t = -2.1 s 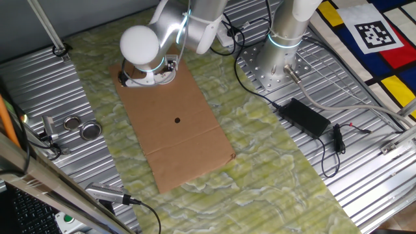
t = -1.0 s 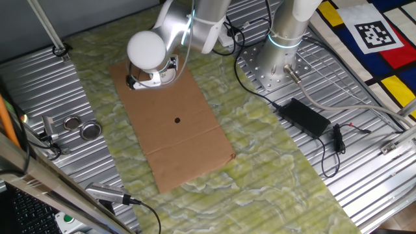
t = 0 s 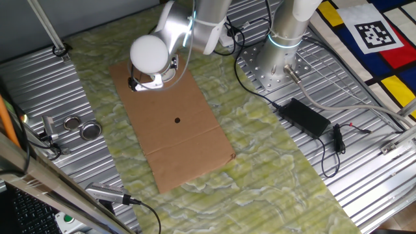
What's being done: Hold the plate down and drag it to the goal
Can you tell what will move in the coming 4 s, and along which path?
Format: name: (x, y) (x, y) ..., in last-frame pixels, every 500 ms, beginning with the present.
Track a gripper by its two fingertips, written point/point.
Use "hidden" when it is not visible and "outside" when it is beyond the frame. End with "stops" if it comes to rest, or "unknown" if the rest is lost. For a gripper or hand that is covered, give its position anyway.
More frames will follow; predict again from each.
gripper: (162, 68)/(162, 68) (162, 68)/(162, 68) (162, 68)/(162, 68) (162, 68)/(162, 68) (161, 72)/(161, 72) (158, 75)/(158, 75) (165, 86)/(165, 86) (174, 94)/(174, 94) (176, 96)/(176, 96)

